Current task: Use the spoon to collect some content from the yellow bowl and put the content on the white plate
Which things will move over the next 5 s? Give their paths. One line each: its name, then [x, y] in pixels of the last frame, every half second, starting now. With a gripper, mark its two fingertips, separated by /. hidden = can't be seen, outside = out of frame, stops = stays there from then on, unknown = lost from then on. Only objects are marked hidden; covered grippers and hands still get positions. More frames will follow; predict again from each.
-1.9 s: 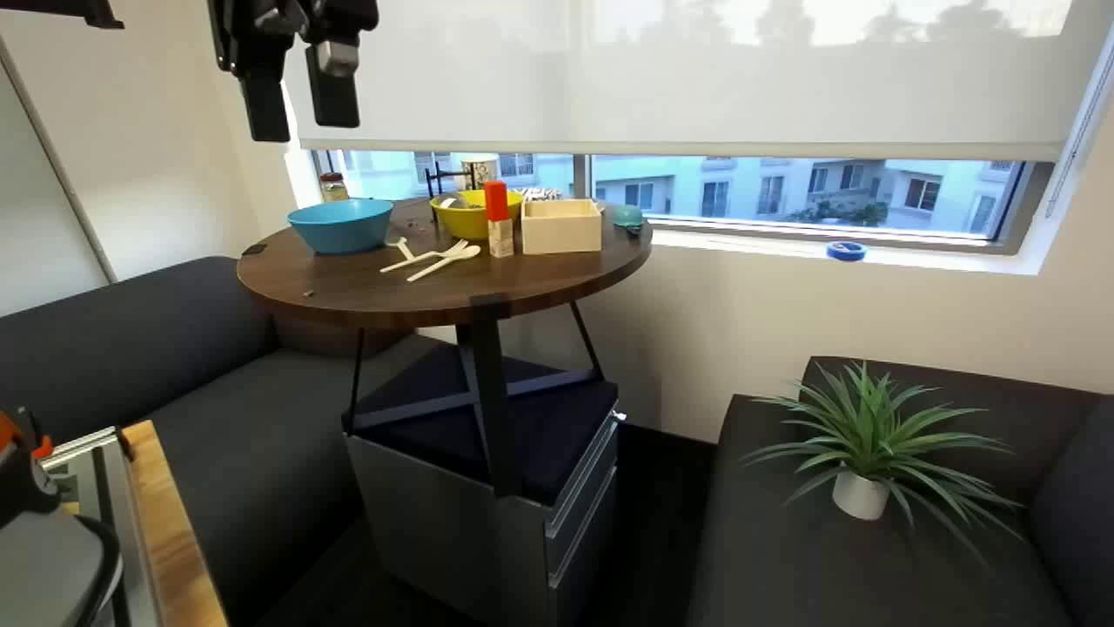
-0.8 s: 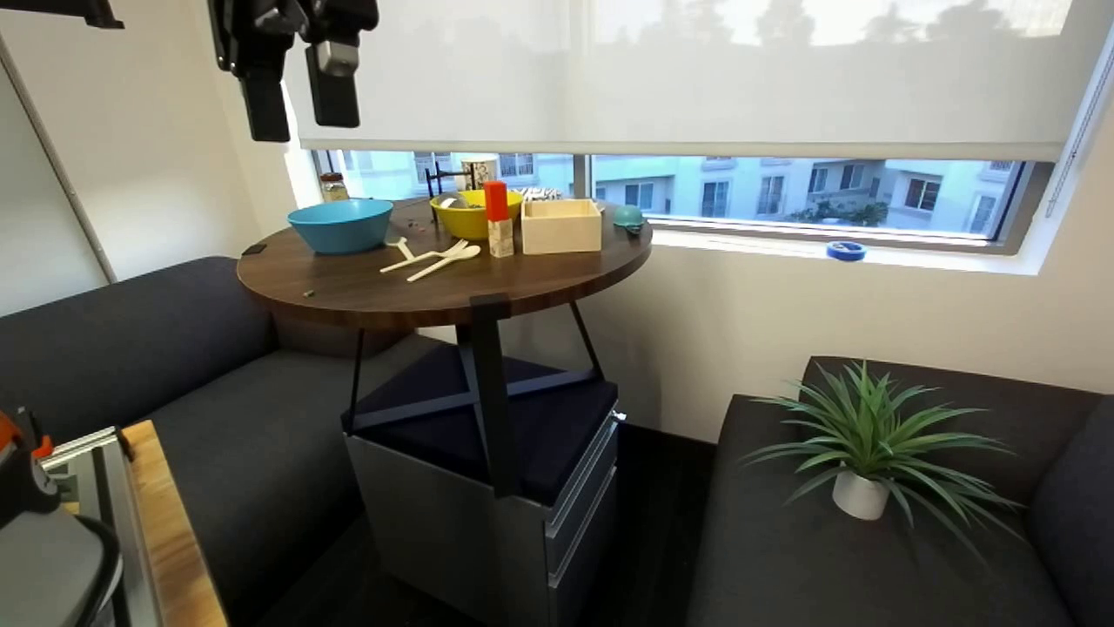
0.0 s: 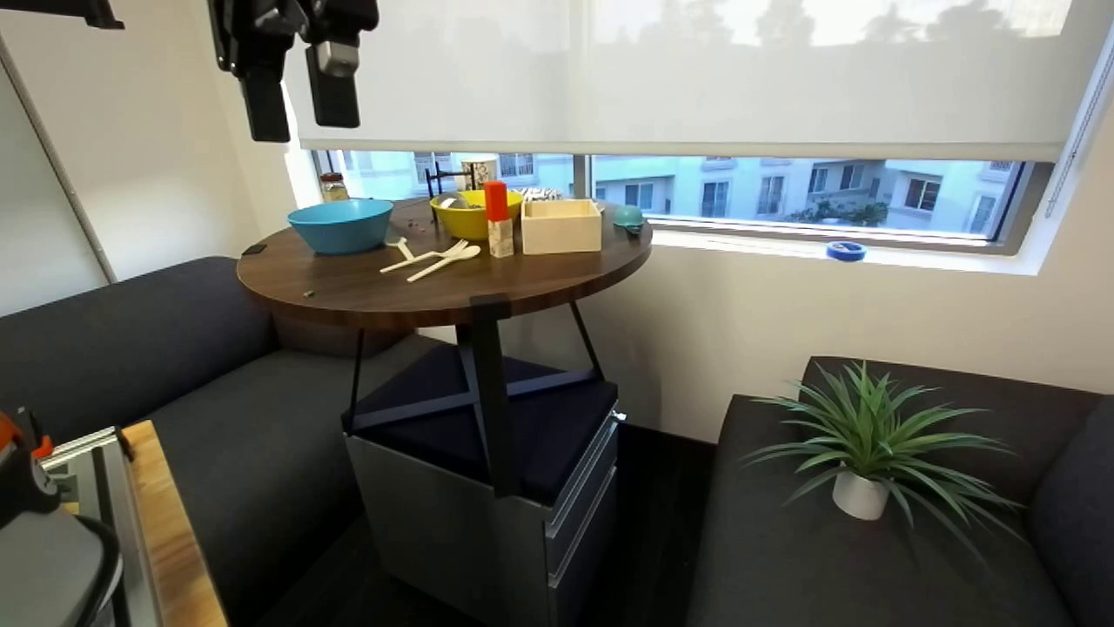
gripper: [337, 128]/[276, 142] [366, 110]/[301, 126] [383, 119]/[326, 127] [416, 178]/[369, 184] [438, 222]/[391, 224] [443, 220]/[396, 221] [458, 239]/[413, 232] [450, 260]/[417, 252] [444, 257]/[437, 255] [445, 259]/[430, 257] [446, 264]/[427, 262]

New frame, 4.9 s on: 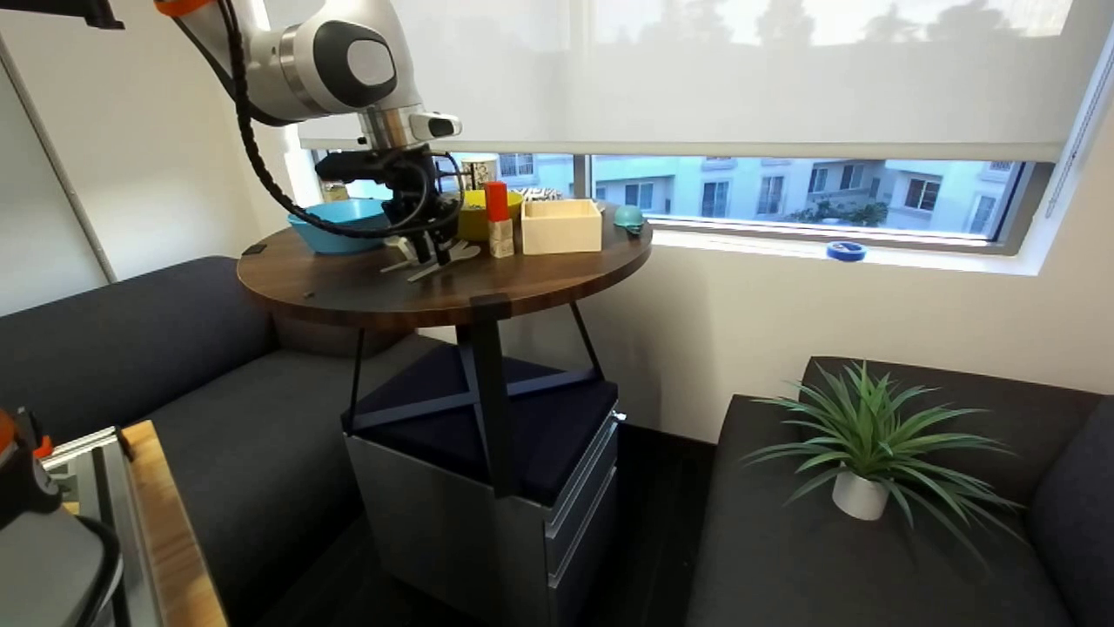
cream plastic spoon: [446, 261] [446, 262] [446, 263] [437, 253] [423, 224] [434, 204] [445, 183] [455, 174] [463, 175] [467, 177] [467, 187]
gripper: [445, 264]/[427, 261] [449, 265]/[431, 263] [455, 263]/[443, 263] [446, 261]/[440, 261] [415, 209]/[409, 210] [423, 135]/[415, 136] [443, 155]/[435, 156] [462, 175]/[455, 174] [465, 174]/[458, 173] [465, 173]/[458, 173] [466, 187]/[459, 186]

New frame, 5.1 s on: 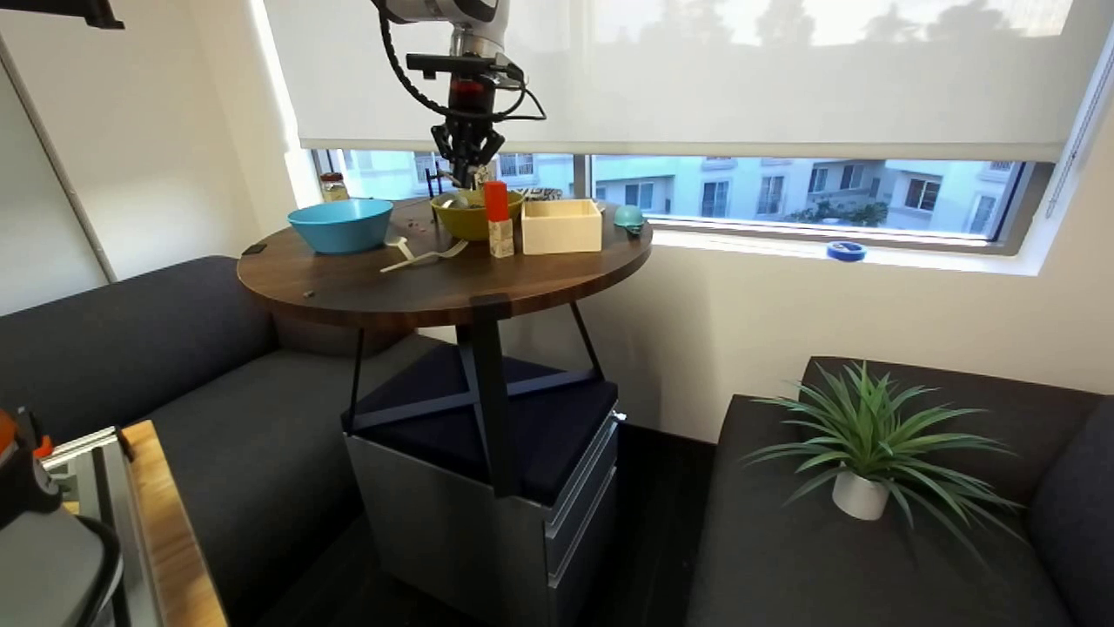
cream plastic spoon: [467, 188] [467, 195] [472, 200] [480, 203] [492, 204] [500, 204] [503, 204] [507, 202] stops
gripper: [466, 189]/[459, 189] [463, 205]/[457, 204] [469, 208]/[462, 207] [480, 211]/[473, 211] [496, 213]/[490, 213] [501, 212]/[494, 212] [507, 210]/[500, 210] [509, 208]/[503, 208] stops

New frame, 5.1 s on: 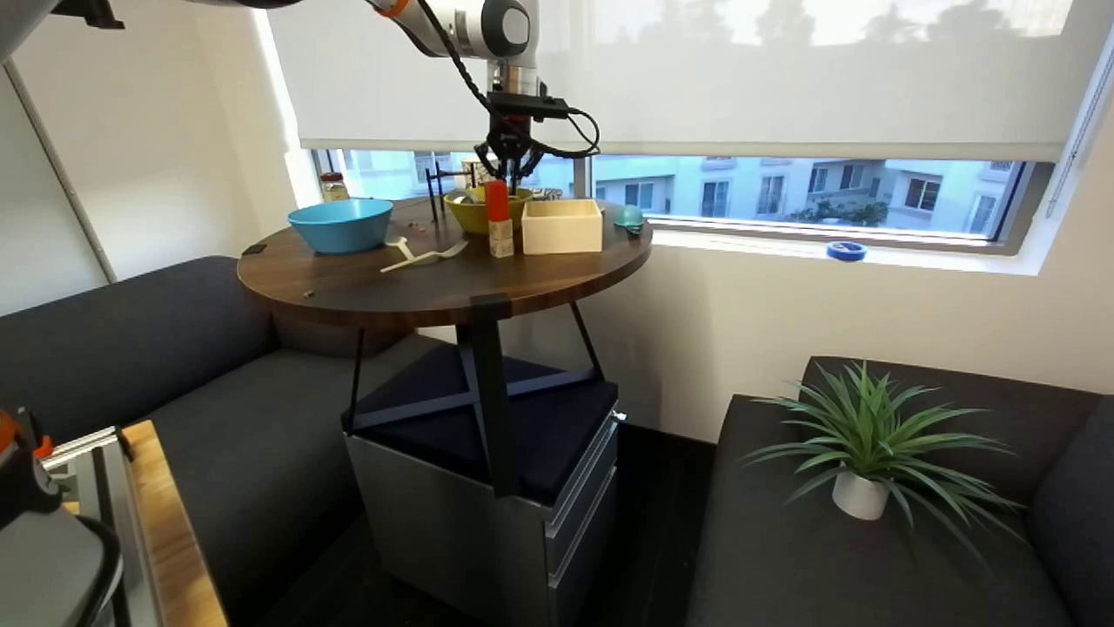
cream plastic spoon: [513, 195] [506, 182] [505, 167] [510, 164] [516, 167] [520, 170] [519, 168] stops
gripper: [512, 200]/[505, 200] [509, 185]/[503, 185] [507, 167]/[501, 167] [515, 162]/[508, 162] [522, 171]/[516, 171] [524, 172]/[517, 174] [521, 167]/[515, 169] [522, 166]/[516, 169] [527, 166]/[521, 168] stops

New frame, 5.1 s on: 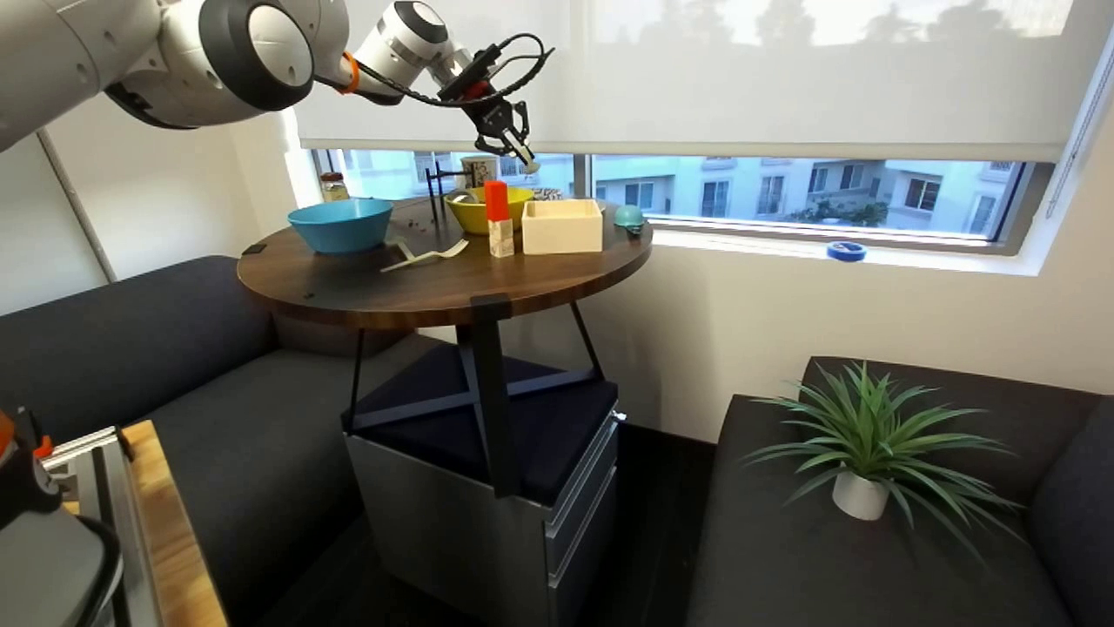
cream plastic spoon: [527, 162] [532, 154] [538, 148] [536, 145] [533, 148] [517, 142] [507, 143] [504, 161] [500, 180] hidden hidden
gripper: [533, 159]/[528, 164] [537, 150]/[534, 155] [543, 144]/[539, 150] [542, 139]/[539, 144] [539, 142]/[535, 148] [521, 135]/[516, 139] [509, 143]/[503, 147] [497, 157]/[490, 159] [507, 189]/[500, 190] [514, 199]/[499, 202] [521, 156]/[481, 166]

